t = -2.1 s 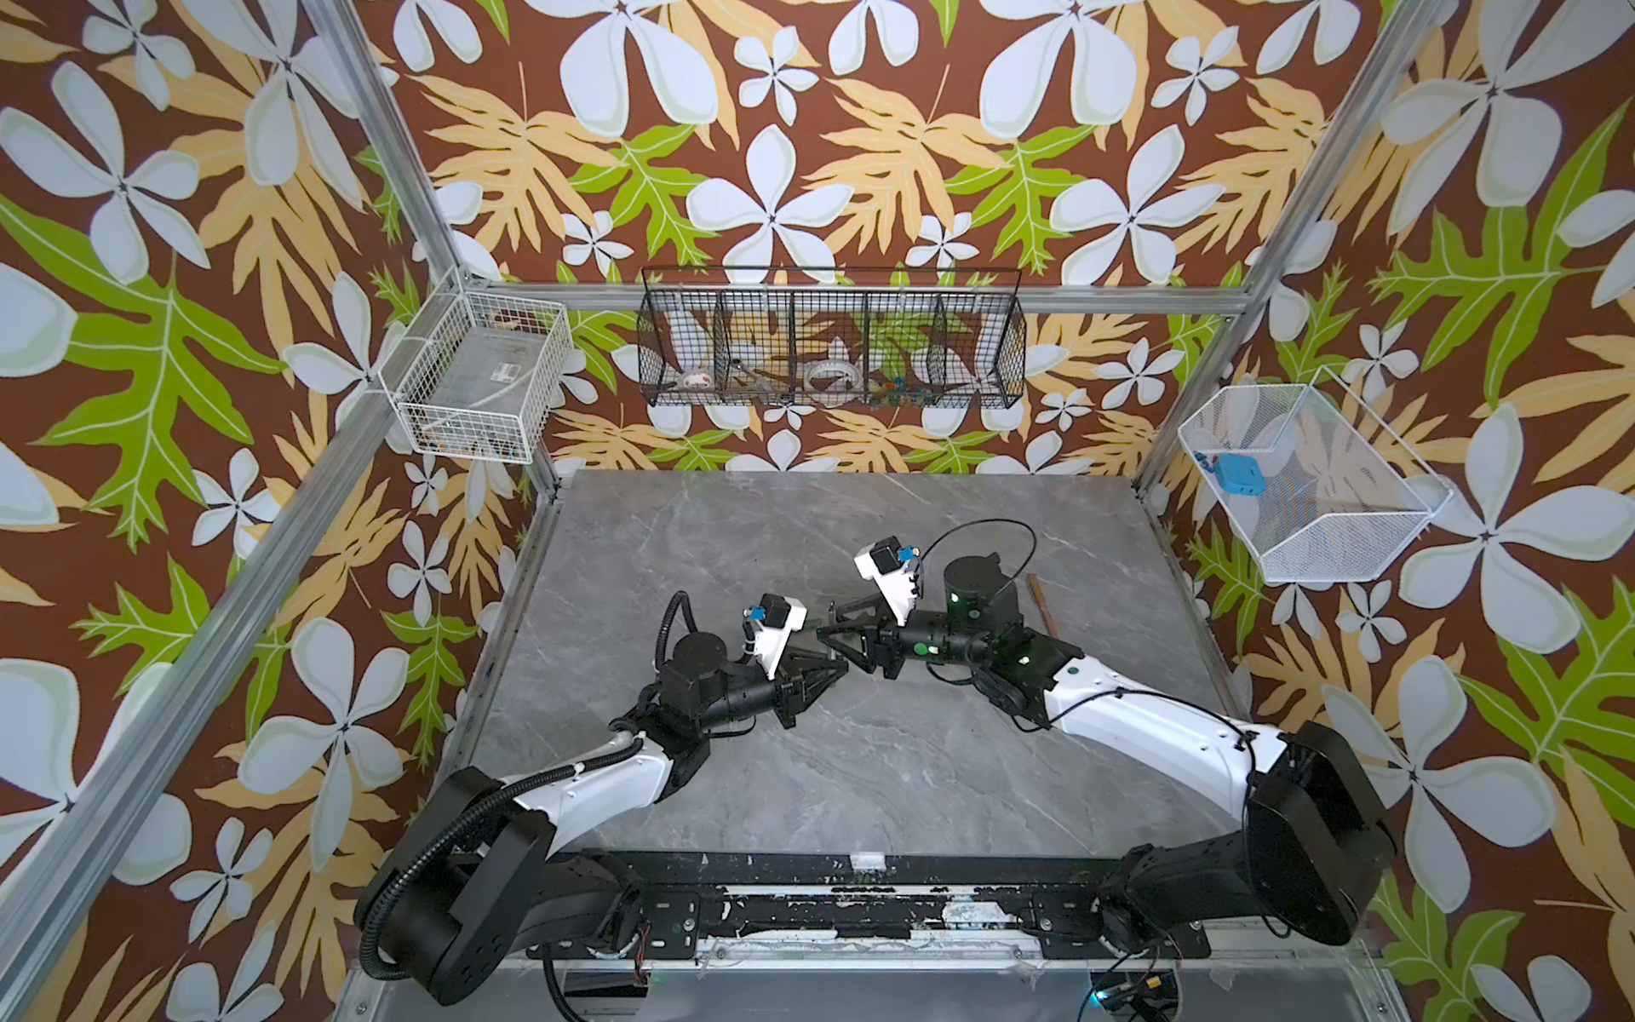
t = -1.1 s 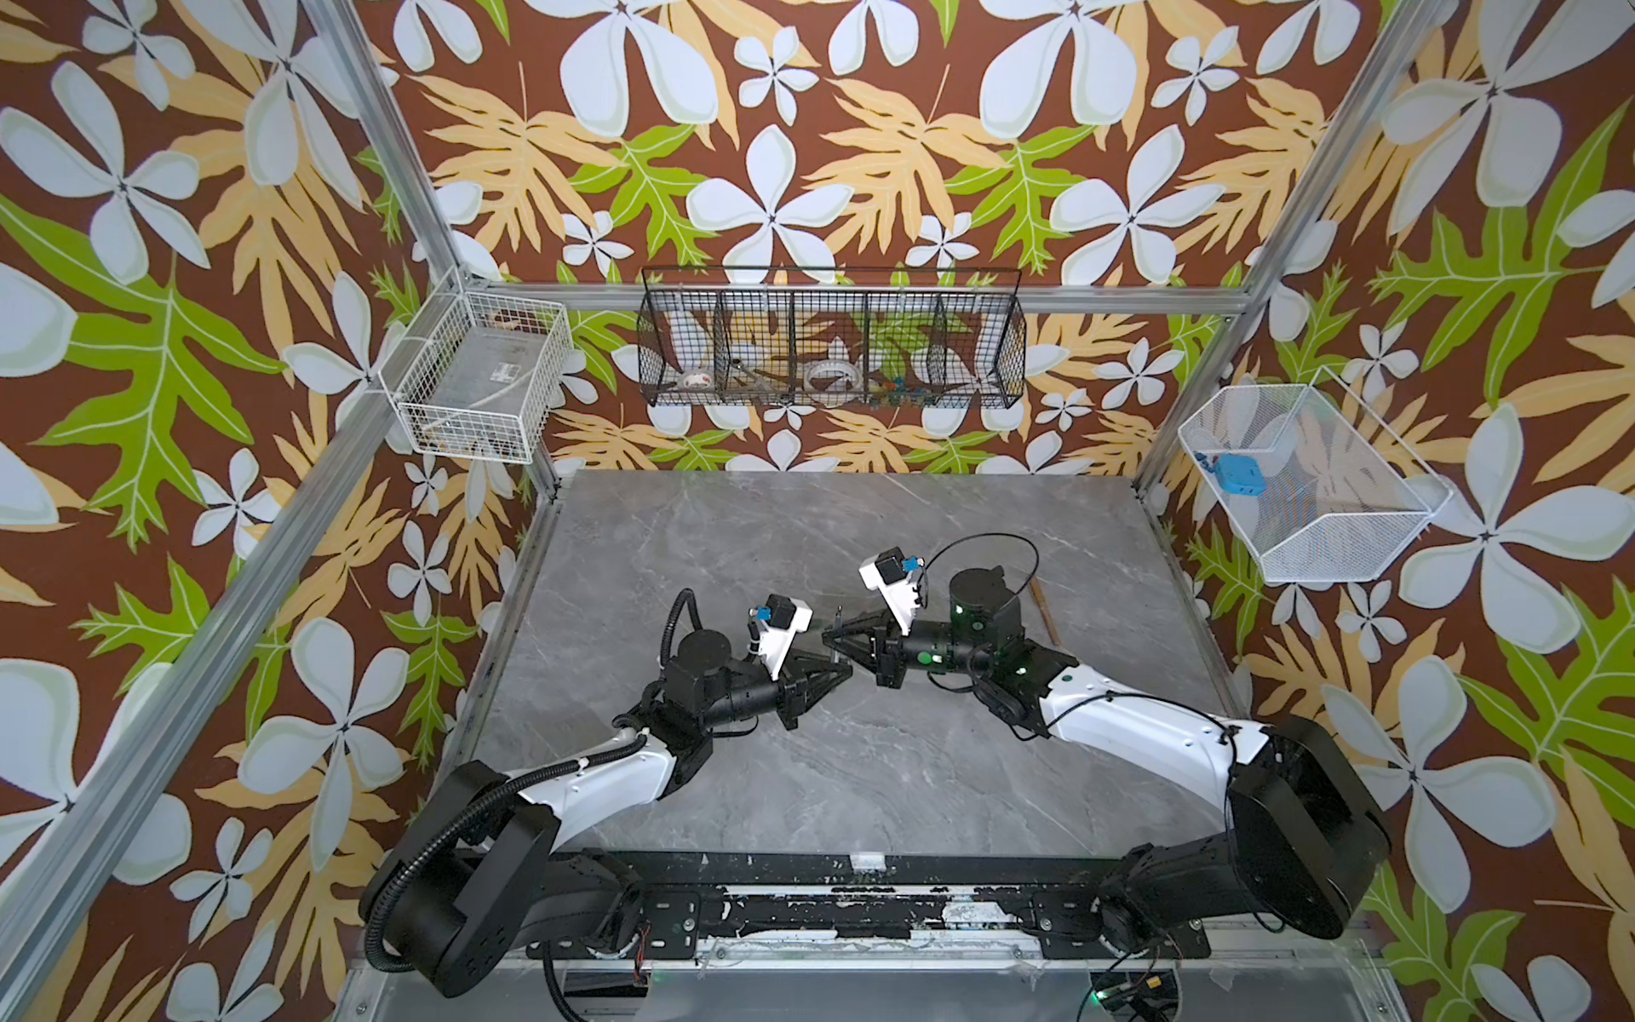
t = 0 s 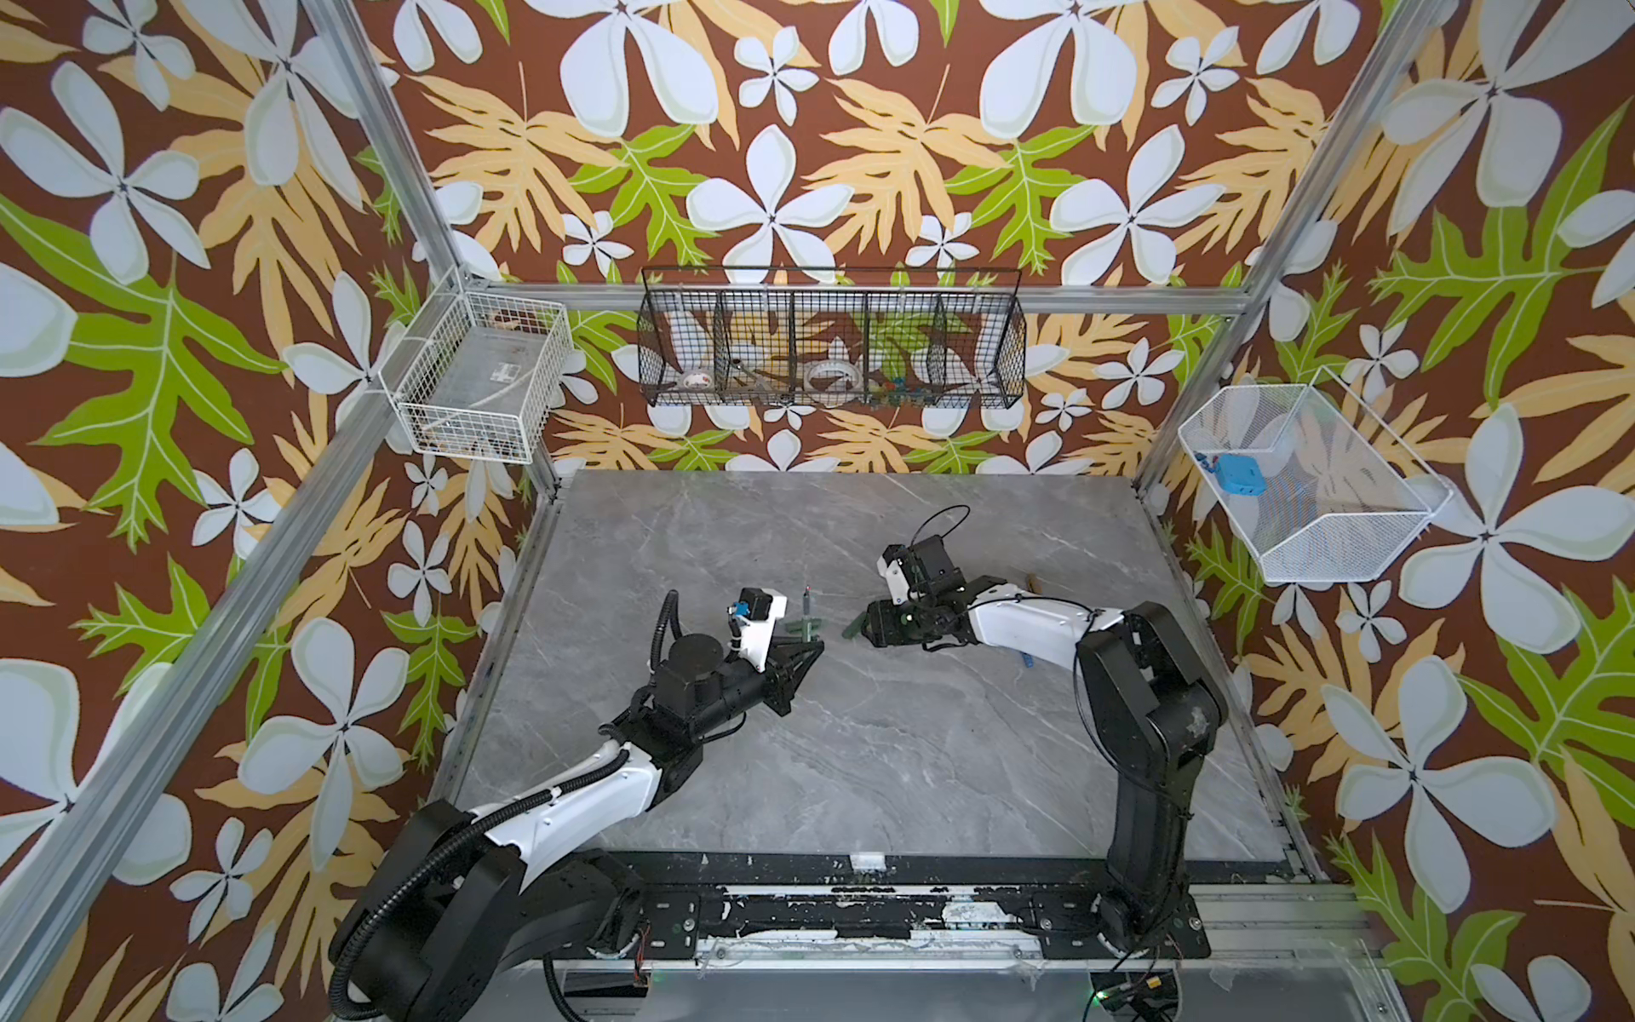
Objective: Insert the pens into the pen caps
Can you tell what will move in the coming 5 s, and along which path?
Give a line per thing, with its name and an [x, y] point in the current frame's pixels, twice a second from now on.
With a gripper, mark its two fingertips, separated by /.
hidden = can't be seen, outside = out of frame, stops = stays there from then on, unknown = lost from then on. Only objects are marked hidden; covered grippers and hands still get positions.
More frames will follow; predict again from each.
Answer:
robot's right gripper: [863, 630]/[890, 627] [845, 627]/[871, 624] [817, 620]/[840, 614] [806, 646]/[824, 638] [829, 653]/[850, 644] [838, 641]/[864, 632] [839, 644]/[863, 634] [848, 640]/[862, 633] [844, 642]/[860, 634] [852, 635]/[856, 633] [858, 620]/[861, 619]

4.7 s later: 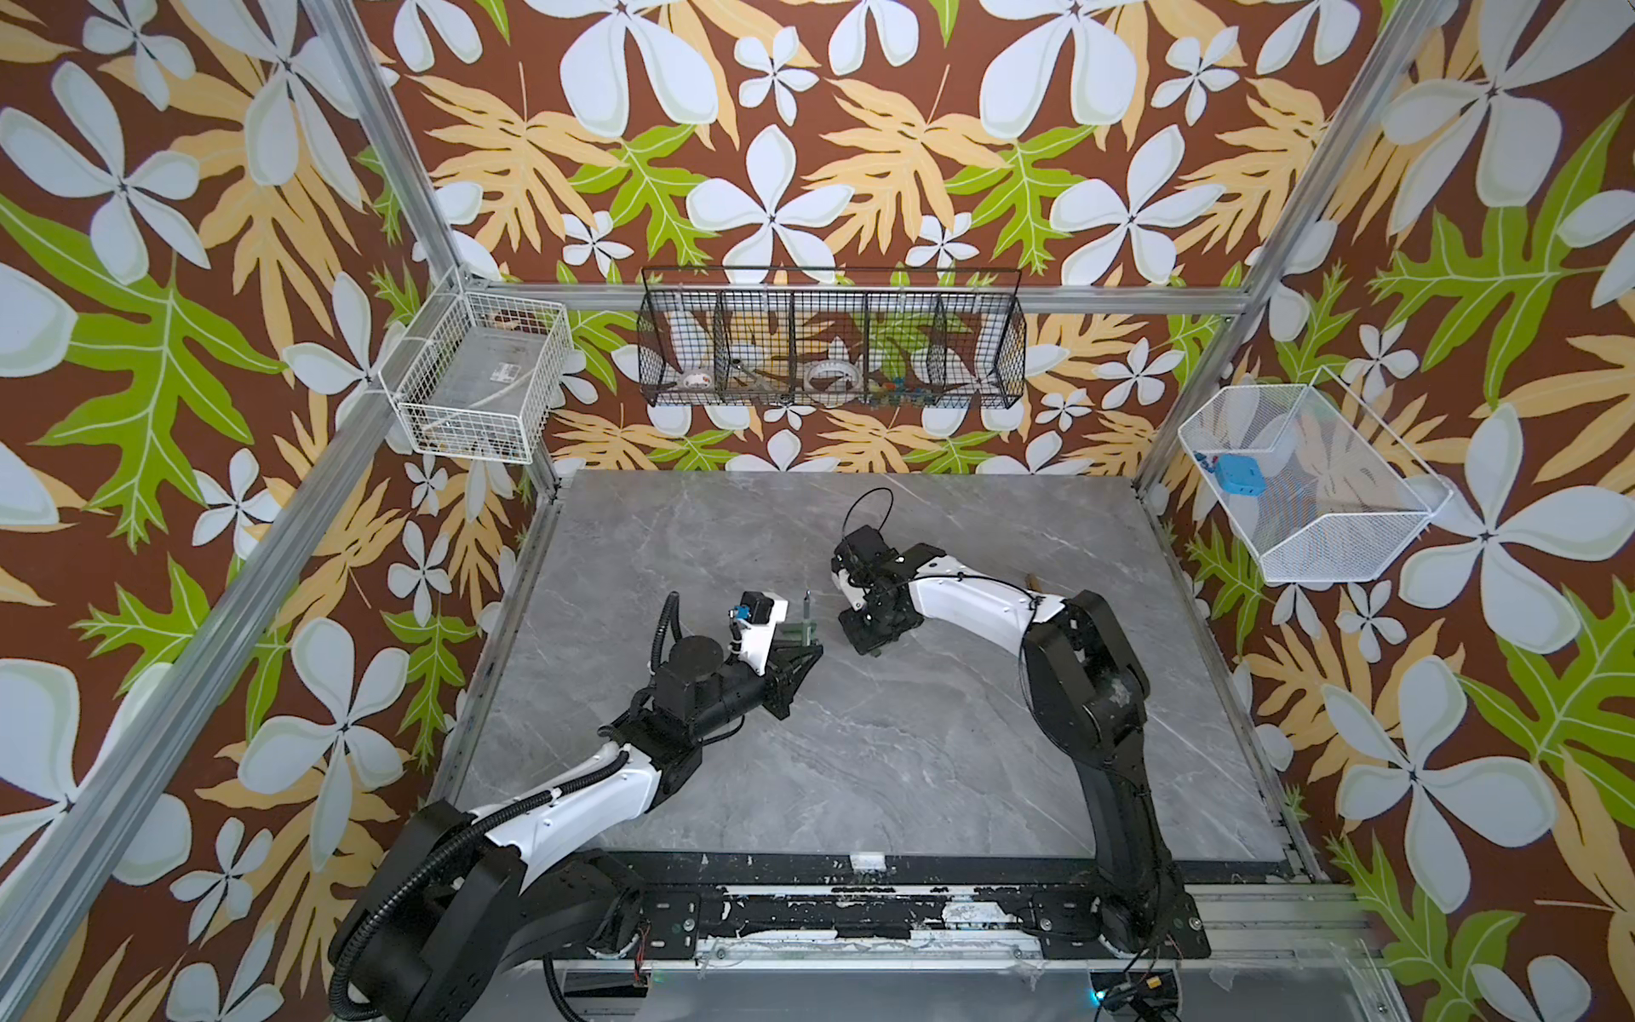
green pen cap: hidden hidden hidden [841, 572] [829, 583] [828, 589] [825, 597] [823, 606] stops
robot's right gripper: [862, 640]/[866, 638] [850, 601]/[853, 600] [846, 580]/[848, 579] [841, 567]/[842, 566] [829, 573]/[830, 572] [828, 581]/[829, 580] [828, 590]/[829, 589] [823, 598]/[824, 597] [825, 615]/[835, 599] [816, 599]/[832, 578] [810, 605]/[822, 588]

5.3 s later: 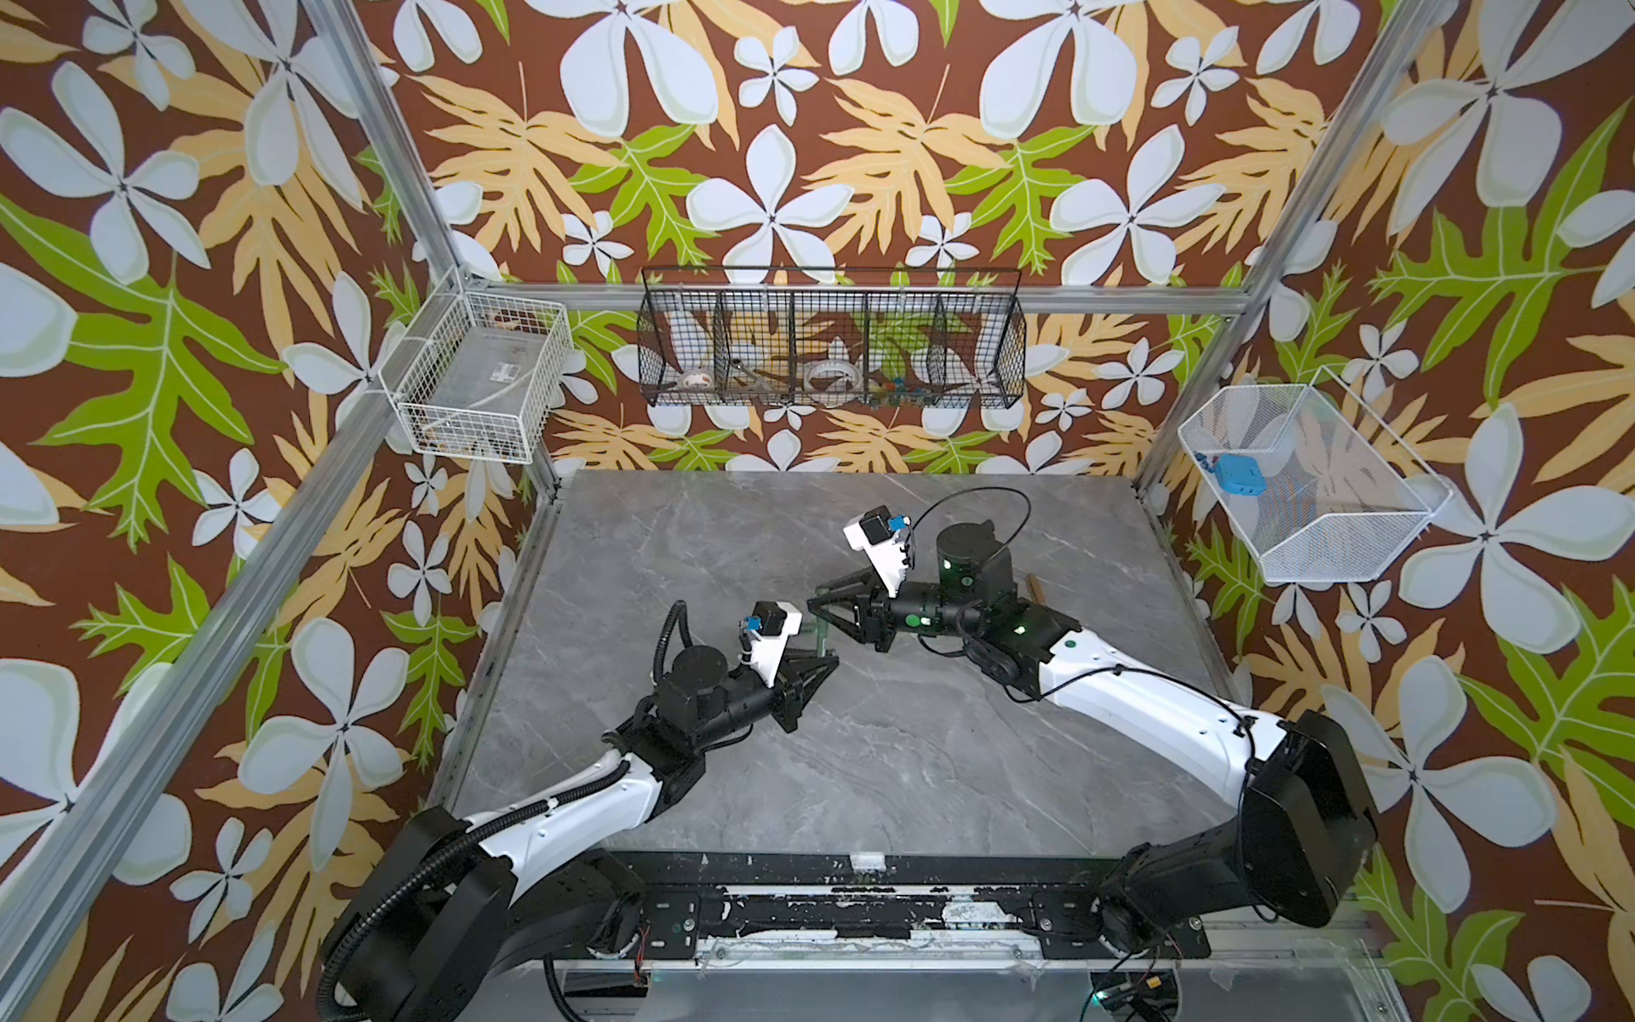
green pen: [820, 634] [819, 631] [817, 626] [825, 618] [815, 596] [802, 587] [810, 619] [816, 629] [817, 626] [817, 623] [846, 625]
green pen cap: [817, 611] [817, 606] [815, 603] [826, 596] [813, 577] [795, 567] [804, 599] [811, 608] [812, 606] [812, 603] [841, 600]
robot's left gripper: [832, 656]/[837, 661] [825, 655]/[830, 659] [824, 642]/[831, 647] [833, 623]/[839, 628] [825, 635]/[831, 640] [826, 618]/[832, 622] [832, 650]/[837, 655] stops
robot's right gripper: [809, 605]/[816, 593] [806, 607]/[807, 605] [812, 603]/[813, 600] [824, 599]/[825, 596] [828, 611]/[829, 609] [853, 642]/[865, 615] [834, 619]/[847, 590] [815, 620]/[823, 598] [812, 618]/[815, 607] stops

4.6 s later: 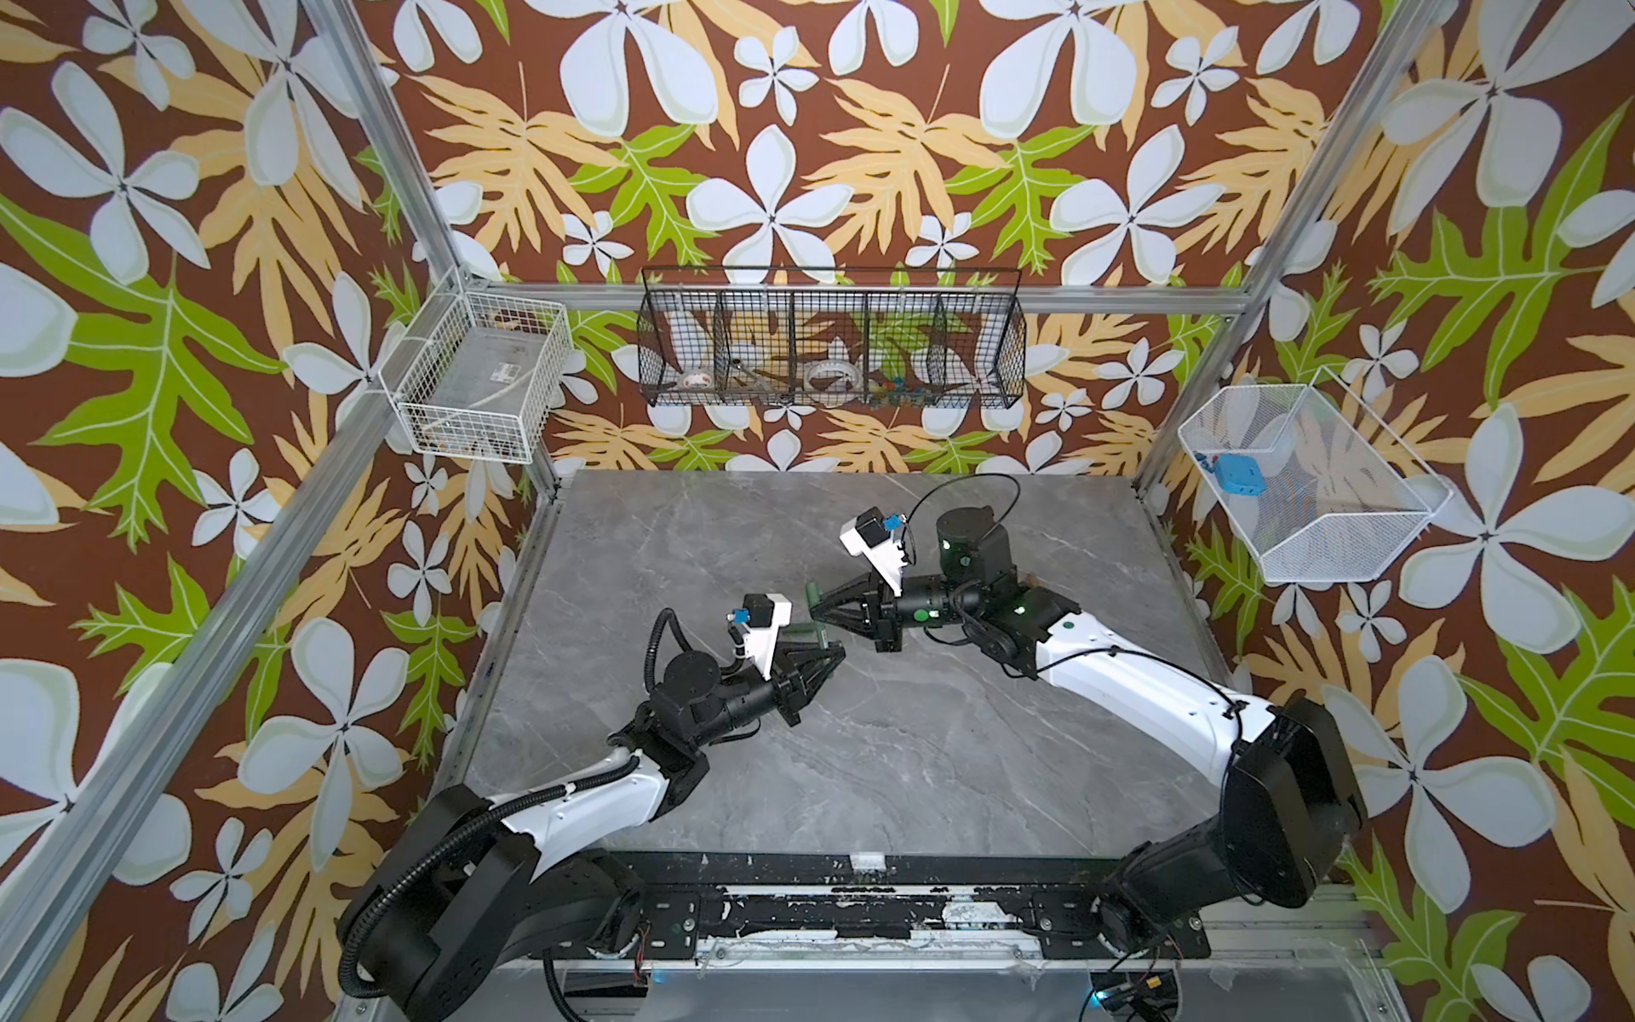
green pen: [817, 623] [856, 626] [894, 629] [932, 632] [960, 649] [976, 653] stops
green pen cap: [812, 603] [851, 599] [889, 594] [927, 592] [954, 613] [968, 618] stops
robot's left gripper: [837, 645]/[842, 650] [835, 640]/[840, 644] [802, 613]/[830, 633] [764, 614]/[813, 634] [774, 626]/[821, 646] [779, 628]/[826, 649] [781, 628]/[829, 650] [775, 624]/[829, 648] [751, 591]/[813, 603] [740, 631]/[804, 640] [735, 664]/[796, 674]
robot's right gripper: [813, 614]/[813, 613] [816, 610]/[816, 608] [855, 584]/[856, 583] [925, 601]/[926, 601] [958, 626]/[960, 626] [962, 626]/[964, 626] [968, 626]/[969, 626] [964, 612]/[977, 611] [947, 584]/[962, 583] [935, 618]/[948, 615] [942, 638]/[954, 634]

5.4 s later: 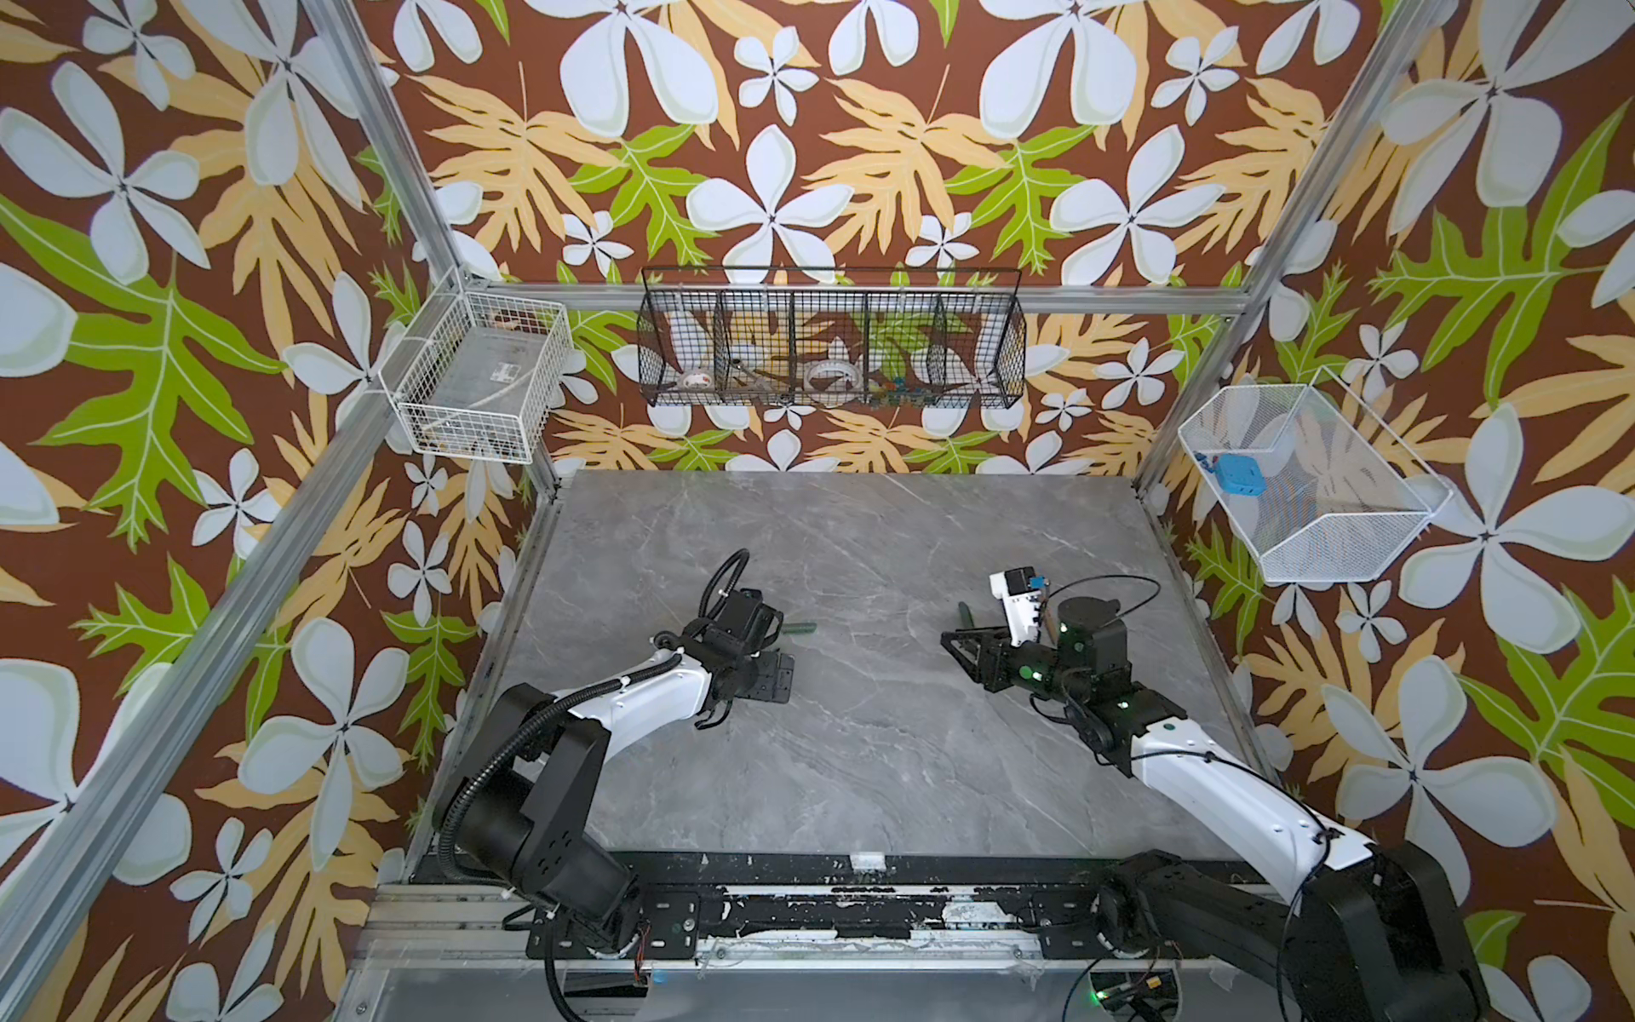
green pen: hidden hidden hidden [777, 675] [777, 675] [795, 662] [816, 664] [836, 669] [851, 663] [863, 654] [858, 679]
robot's left gripper: [726, 670]/[785, 679] [731, 683]/[786, 690] [749, 693]/[768, 696] [751, 699]/[776, 703] [762, 698]/[776, 700] [780, 696]/[785, 696] [829, 676]/[834, 678] [837, 673]/[842, 675] [840, 679]/[844, 681] [811, 664]/[842, 681] [831, 682]/[849, 708]
robot's right gripper: [943, 638]/[955, 635] [942, 639]/[955, 637] [946, 646]/[959, 643] [946, 648]/[960, 645] [946, 648]/[960, 646] [912, 644]/[928, 641] [851, 654]/[866, 652] [842, 651]/[856, 651] [840, 640]/[841, 640] [857, 613]/[858, 612] [844, 645]/[845, 643]

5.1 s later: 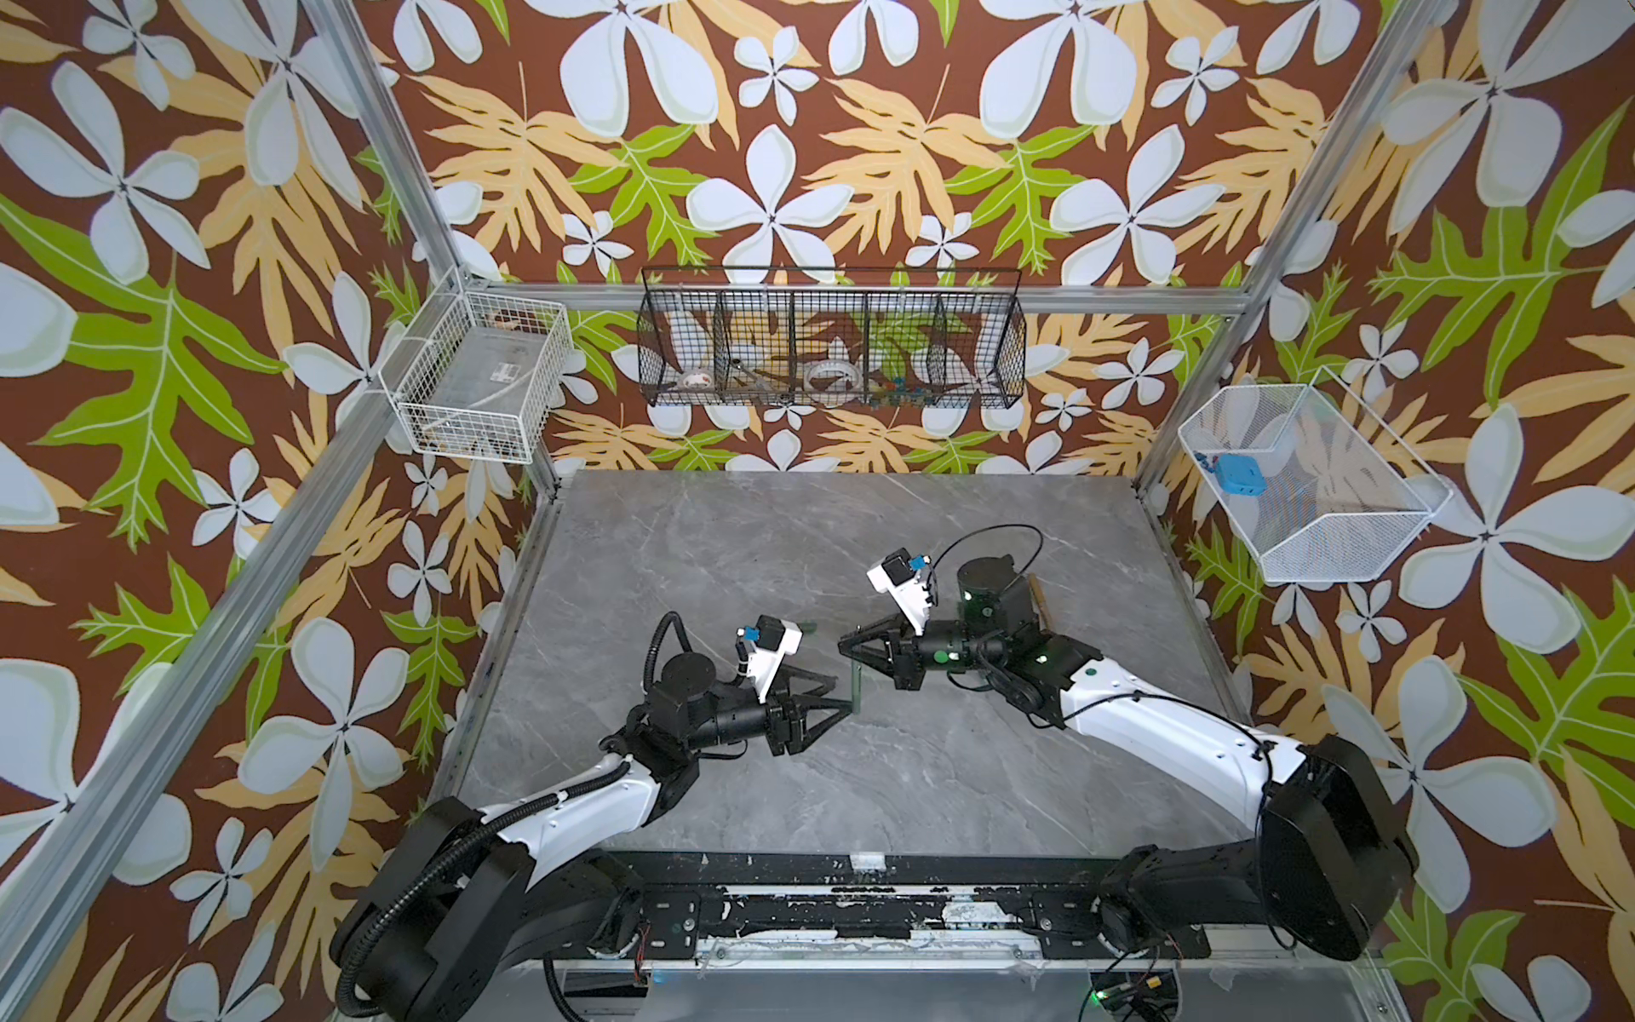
green pen: [856, 682] [841, 685] [839, 683] [830, 662] [802, 643] [786, 640] stops
green pen cap: [794, 629] [794, 629] [794, 629] [794, 629] [794, 629] [794, 629] [794, 629] hidden hidden hidden [823, 646]
robot's left gripper: [835, 684]/[851, 708] [844, 690]/[854, 710] [848, 695]/[853, 705] [848, 692]/[850, 697] [811, 669]/[816, 672] [793, 664]/[799, 668] stops
robot's right gripper: [840, 647]/[841, 646] [827, 647]/[828, 645] [824, 652]/[825, 650] [824, 653]/[830, 641] [858, 551]/[881, 541] [789, 604]/[811, 589] [774, 623]/[794, 607] [761, 636]/[778, 619] [786, 663]/[803, 646] [804, 635]/[829, 626] [810, 645]/[836, 637]

